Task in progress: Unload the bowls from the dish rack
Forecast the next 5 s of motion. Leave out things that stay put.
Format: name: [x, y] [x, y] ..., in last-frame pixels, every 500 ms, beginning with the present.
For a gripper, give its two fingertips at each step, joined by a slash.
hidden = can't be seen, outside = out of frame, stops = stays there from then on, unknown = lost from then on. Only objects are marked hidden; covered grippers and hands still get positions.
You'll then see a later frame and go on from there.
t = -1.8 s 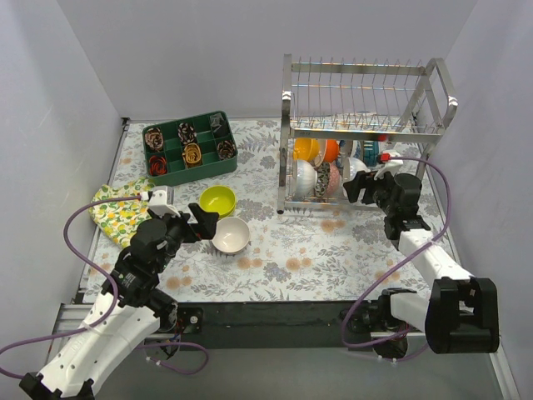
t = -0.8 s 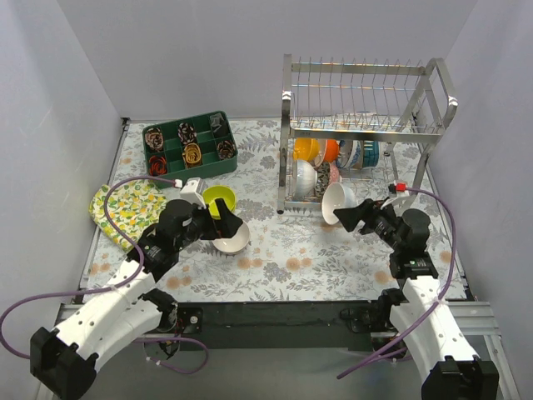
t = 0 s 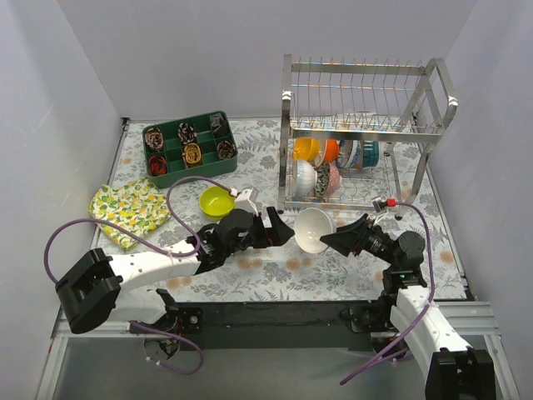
white bowl: [315, 230] [314, 231] [298, 235] [256, 230] [236, 228] [229, 231] stops
robot's left gripper: [271, 233]/[293, 231] [299, 233]/[303, 233] [289, 233]/[291, 233] [238, 234]/[240, 234] [217, 233]/[219, 233] [206, 231]/[233, 228] [200, 225]/[229, 221] [191, 217]/[219, 214] stops
robot's right gripper: [321, 236]/[325, 231] [321, 237]/[323, 230] [320, 239]/[323, 230] [319, 238]/[327, 230] [318, 242]/[328, 234] [320, 237]/[333, 230] [330, 211]/[349, 207] [328, 191]/[349, 190] [322, 184]/[343, 184] [319, 184]/[337, 184] [323, 182]/[340, 181]

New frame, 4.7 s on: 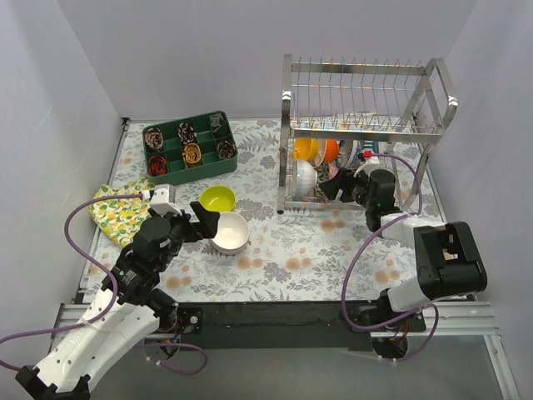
pink bowl with black floral interior: [327, 178] [334, 176] [336, 182] [319, 217] [310, 229] [310, 231] [294, 232] [284, 232] [290, 249] [291, 244] [291, 244]
robot's left gripper: [190, 214]/[218, 212] [190, 214]/[218, 212] [195, 215]/[223, 213] [225, 221]/[250, 221] [269, 231]/[295, 235] [294, 228]/[297, 228] [284, 231]/[285, 231] [268, 231]/[270, 231] [272, 248]/[276, 248] [263, 236]/[290, 240] [232, 212]/[262, 212]
robot's right gripper: [321, 184]/[336, 183] [327, 180]/[344, 178] [331, 190]/[349, 187] [318, 224]/[329, 218] [316, 236]/[319, 228] [317, 237]/[318, 228] [316, 238]/[319, 228] [316, 239]/[326, 231] [319, 239]/[334, 232] [320, 230]/[337, 223] [315, 211]/[334, 206]

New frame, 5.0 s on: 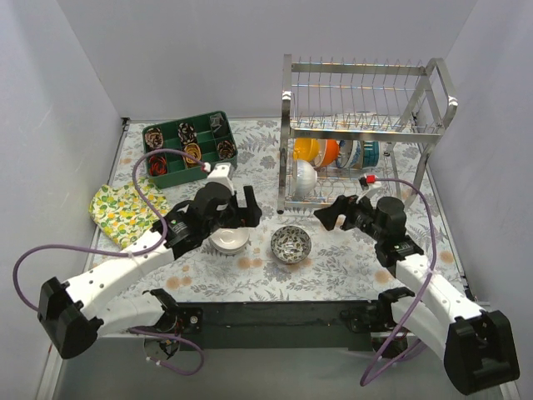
white bowl: [304, 177] [304, 177] [304, 177] [304, 177] [309, 173] [321, 176] [308, 204] [293, 233] [292, 233] [288, 234] [252, 227]
robot's left gripper: [232, 212]/[261, 212] [195, 211]/[226, 209] [193, 211]/[224, 208] [191, 211]/[223, 208] [192, 211]/[223, 208] [196, 211]/[227, 209] [218, 209]/[245, 211] [254, 217]/[275, 215] [270, 233]/[281, 233] [276, 234]/[278, 234] [232, 228]/[234, 228]
robot's right gripper: [315, 211]/[334, 206] [304, 185]/[326, 182] [295, 181]/[317, 178] [293, 182]/[312, 179] [296, 181]/[317, 177] [308, 185]/[330, 181] [304, 211]/[320, 206] [300, 239]/[307, 233] [301, 239]/[304, 232] [301, 241]/[304, 233] [305, 235]/[317, 225]

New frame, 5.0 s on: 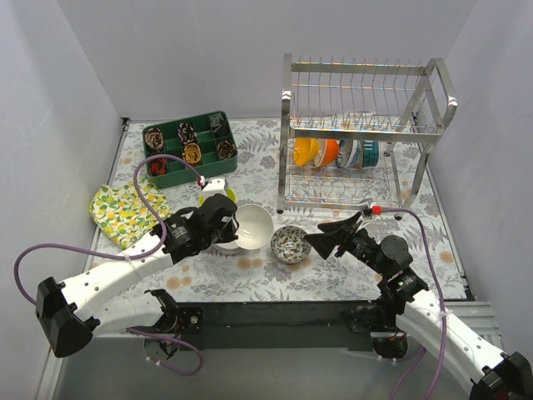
white bowl: [252, 227] [231, 228] stops
robot's left gripper: [232, 228]/[234, 228] [210, 231]/[213, 231] [202, 228]/[225, 226] [192, 215]/[222, 210] stops
robot's right gripper: [305, 235]/[317, 225] [307, 237]/[322, 228] [310, 234]/[327, 226] [323, 206]/[349, 201] [350, 179]/[378, 181] [352, 168]/[380, 166] [358, 167]/[385, 163] [359, 162]/[385, 157] [360, 160]/[380, 155] [362, 161]/[383, 157] [369, 170]/[390, 167]

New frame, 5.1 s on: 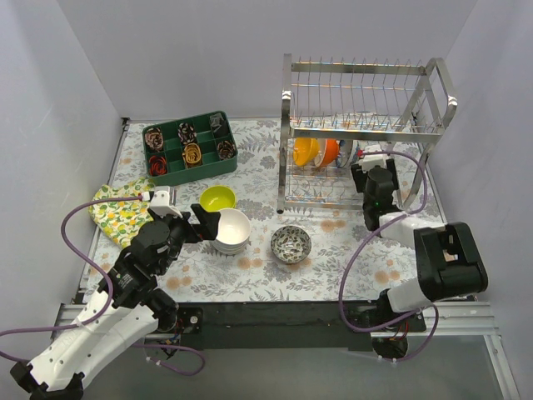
teal bowl with white interior: [371, 159] [359, 177] [338, 196] [315, 221] [309, 229] [302, 231] [286, 235] [285, 233] [280, 226] [243, 213] [230, 224]
robot's left gripper: [190, 212]/[219, 212] [191, 213]/[220, 212] [207, 217]/[235, 218] [243, 225]/[268, 227] [273, 225]/[296, 228] [290, 227]/[293, 228] [264, 234]/[267, 234] [272, 234]/[275, 235] [262, 221]/[264, 221] [212, 207]/[215, 207] [207, 222]/[216, 223]
robot's right gripper: [367, 173]/[389, 170] [351, 187]/[374, 183] [331, 204]/[349, 201] [315, 230]/[324, 228] [313, 236]/[317, 233] [312, 238]/[316, 234] [315, 236]/[325, 230] [322, 233]/[338, 229] stops

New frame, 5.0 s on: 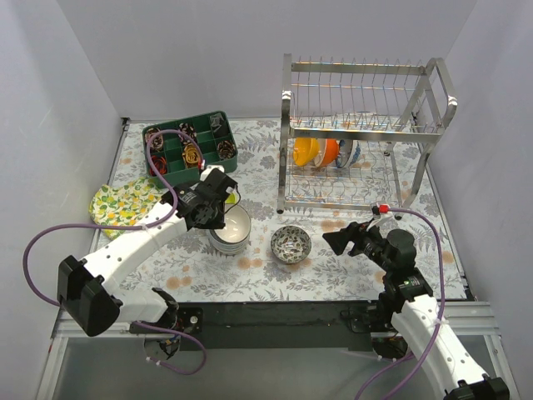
blue and white floral bowl: [347, 152] [347, 152] [347, 152] [347, 152] [347, 151] [347, 150] [349, 152] [352, 157] [354, 166] [353, 180] [336, 197]
robot's left gripper: [207, 222]/[215, 223] [196, 216]/[226, 215] [186, 213]/[217, 210] [177, 209]/[207, 205] [177, 208]/[207, 205] [178, 208]/[209, 205] [179, 208]/[209, 205] [179, 208]/[210, 205] [182, 208]/[212, 206] [185, 209]/[215, 208] [208, 214]/[236, 215]
robot's right gripper: [324, 234]/[340, 230] [326, 229]/[344, 225] [332, 193]/[355, 193] [347, 165]/[371, 170] [344, 151]/[367, 153] [341, 149]/[363, 150] [343, 148]/[360, 148] [349, 156]/[366, 155] [352, 166]/[370, 167] [353, 177]/[370, 180] [339, 195]/[351, 196]

